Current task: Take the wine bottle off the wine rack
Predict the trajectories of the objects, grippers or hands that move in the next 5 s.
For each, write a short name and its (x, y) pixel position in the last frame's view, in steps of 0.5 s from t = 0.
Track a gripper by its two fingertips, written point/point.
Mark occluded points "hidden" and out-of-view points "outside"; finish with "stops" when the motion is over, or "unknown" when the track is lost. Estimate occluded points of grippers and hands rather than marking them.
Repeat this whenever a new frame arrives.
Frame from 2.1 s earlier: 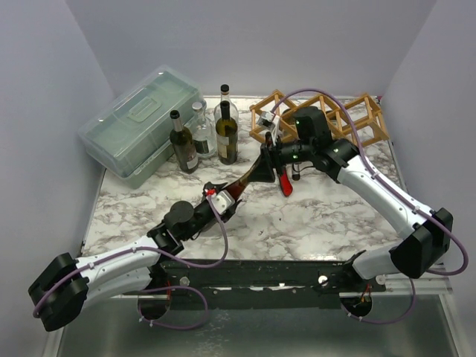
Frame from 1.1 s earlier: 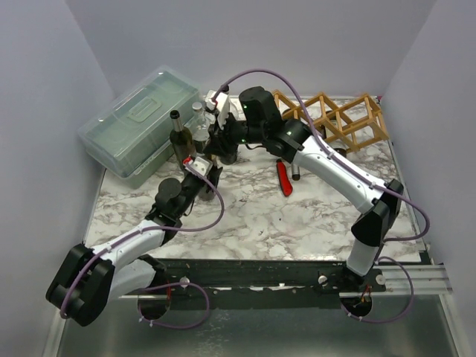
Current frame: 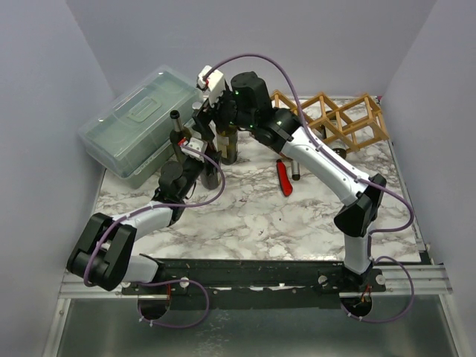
robot's left gripper: (206, 142)/(221, 149) (201, 135)/(222, 144) (194, 132)/(220, 144) (185, 148)/(210, 158) (188, 161)/(211, 170) (194, 167)/(216, 178) (201, 175)/(220, 187) (198, 176)/(218, 190) stops
robot's right gripper: (192, 127)/(207, 105) (198, 117)/(215, 94) (219, 123)/(235, 97) (250, 136)/(262, 110) (276, 147)/(288, 125) (299, 154)/(314, 136) (316, 157)/(336, 148) (327, 157)/(350, 156) (328, 162)/(352, 162) (327, 165)/(347, 165) (328, 164)/(344, 163)

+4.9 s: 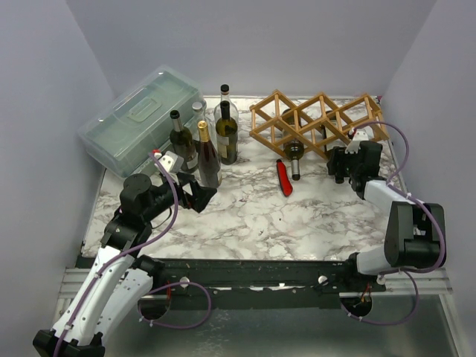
green wine bottle with cream label: (334, 143) (334, 143) (334, 143) (334, 143) (333, 142) (335, 147) (336, 152) (337, 156) (338, 161) (339, 164) (339, 167)
robot's right gripper: (328, 164)/(344, 163) (328, 164)/(343, 164) (328, 164)/(341, 164) (327, 165)/(340, 165) (330, 166)/(337, 166) (333, 171)/(340, 171) (335, 177)/(343, 177) (336, 183)/(344, 182) (339, 187)/(347, 186) (342, 190)/(350, 189) (346, 194)/(353, 193)

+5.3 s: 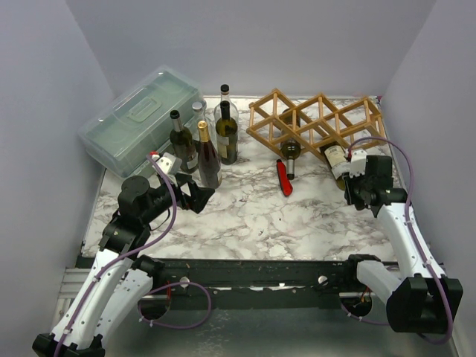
green wine bottle with cream label: (340, 170) (339, 174) (339, 178) (337, 181) (330, 187) (323, 198) (317, 210) (312, 216) (309, 213) (304, 211) (297, 211)
dark wine bottle with silver neck: (291, 141) (288, 144) (285, 148) stops
wooden lattice wine rack: (316, 126) (314, 130) (311, 134) stops
robot's left gripper: (192, 176)/(214, 189) (192, 176)/(214, 189) (192, 176)/(214, 189) (193, 177)/(214, 190) (200, 180)/(219, 196) (219, 193)/(232, 218) (241, 212)/(248, 242) (271, 208)/(277, 240) (307, 199)/(309, 231) (308, 200)/(307, 230) (304, 196)/(303, 223)
robot's right gripper: (347, 195)/(355, 193) (350, 199)/(358, 196) (354, 205)/(361, 201) (356, 210)/(363, 205) (355, 211)/(361, 205) (355, 219)/(359, 212) (355, 227)/(357, 219) (345, 223)/(346, 215) (340, 222)/(340, 213) (336, 220)/(336, 212) (332, 222)/(332, 213)

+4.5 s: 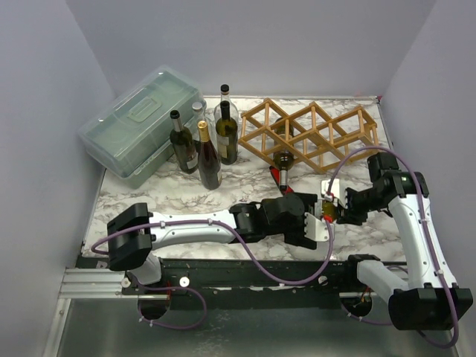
green wine bottle with cream label: (303, 211) (297, 211) (294, 212) (287, 215) (276, 219) (267, 218) (265, 212) (264, 211) (262, 211) (259, 209) (258, 205)
robot's left gripper: (308, 200)/(307, 230) (304, 196)/(303, 224) (302, 197)/(302, 219) (291, 204)/(293, 227) (278, 207)/(284, 229) (265, 208)/(276, 229) (265, 199)/(280, 216) (265, 197)/(281, 213) (260, 196)/(277, 212) (259, 196)/(276, 211) (249, 197)/(267, 213)
robot's right gripper: (336, 220)/(336, 212) (332, 222)/(332, 213) (331, 221)/(331, 212) (321, 226)/(321, 206) (310, 206)/(310, 185) (303, 180)/(304, 164) (291, 184)/(288, 168) (274, 181)/(272, 163) (267, 177)/(266, 166) (262, 173)/(261, 166) (254, 175)/(253, 168)

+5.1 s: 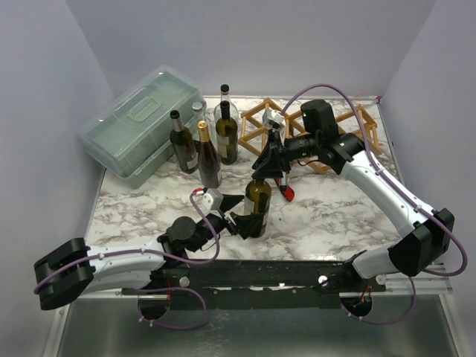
green wine bottle with cream label: (257, 205) (248, 184) (241, 172) (237, 165) stops
robot's left gripper: (245, 196)/(263, 213) (222, 196)/(241, 211) (210, 200)/(230, 212) (207, 202)/(227, 214) (209, 205)/(228, 215) (219, 207)/(237, 211) (232, 204)/(248, 201) (258, 191)/(278, 189) (273, 175)/(299, 175) (270, 170)/(296, 170) (276, 174)/(293, 176)
robot's right gripper: (253, 174)/(252, 168) (240, 161)/(242, 153) (230, 145)/(233, 138) (227, 142)/(229, 135) (222, 144)/(231, 124) (234, 139)/(244, 111) (287, 165)/(298, 137) (307, 177)/(320, 161) (310, 169)/(327, 156) (317, 164)/(336, 155) (318, 164)/(337, 155)

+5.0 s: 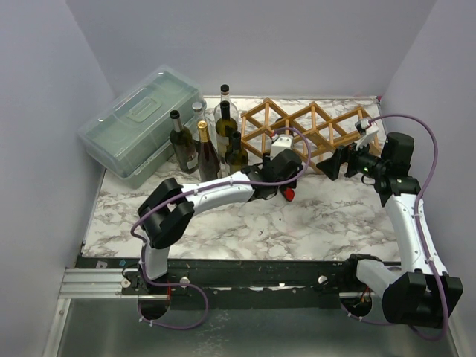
dark wine bottle with silver neck: (283, 150) (283, 150) (283, 150) (283, 150) (283, 150) (283, 150) (283, 150) (283, 151) (283, 152) (282, 156) (280, 161)
robot's left gripper: (276, 174)/(293, 176) (279, 171)/(294, 173) (279, 173)/(292, 175) (278, 173)/(290, 175) (278, 174)/(289, 175) (278, 174)/(288, 175) (278, 174)/(287, 175) (278, 173)/(286, 174) (276, 176)/(283, 177) (274, 182)/(282, 183) (272, 187)/(280, 188)

